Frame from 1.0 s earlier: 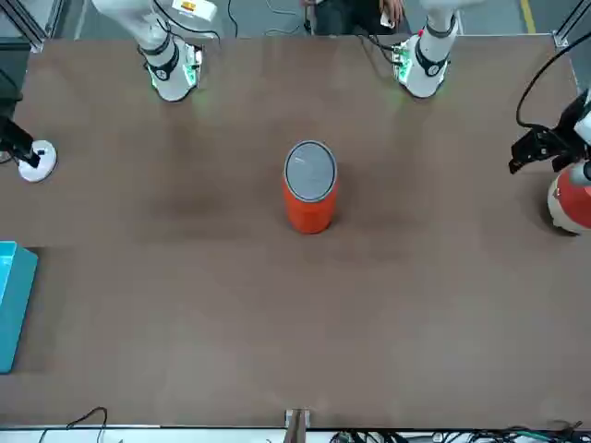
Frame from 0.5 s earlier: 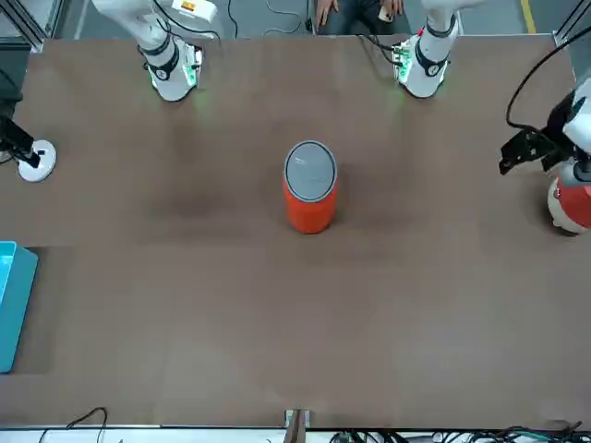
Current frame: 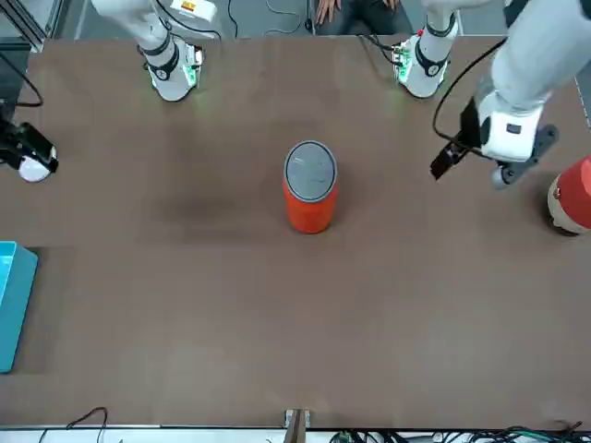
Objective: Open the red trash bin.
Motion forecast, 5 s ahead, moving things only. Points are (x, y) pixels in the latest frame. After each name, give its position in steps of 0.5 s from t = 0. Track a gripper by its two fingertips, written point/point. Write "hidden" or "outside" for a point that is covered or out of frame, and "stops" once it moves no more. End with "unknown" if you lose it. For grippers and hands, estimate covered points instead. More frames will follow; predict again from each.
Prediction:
left gripper: outside outside (174, 152)/(179, 151) (248, 158)/(253, 156) (274, 163)/(278, 161) (283, 172)/(287, 170) (286, 176)/(291, 174) (287, 178)/(292, 175) (268, 176)/(272, 174) (178, 171)/(184, 167) (42, 166)/(50, 162)
right gripper: (495, 185)/(501, 187) (441, 178)/(446, 180) (394, 174)/(399, 175) (376, 179)/(381, 179) (371, 179)/(376, 179) (370, 178)/(376, 178) (370, 178)/(376, 178) (370, 178)/(376, 178) (370, 178)/(376, 178) (391, 189)/(397, 189) (455, 216)/(461, 215)

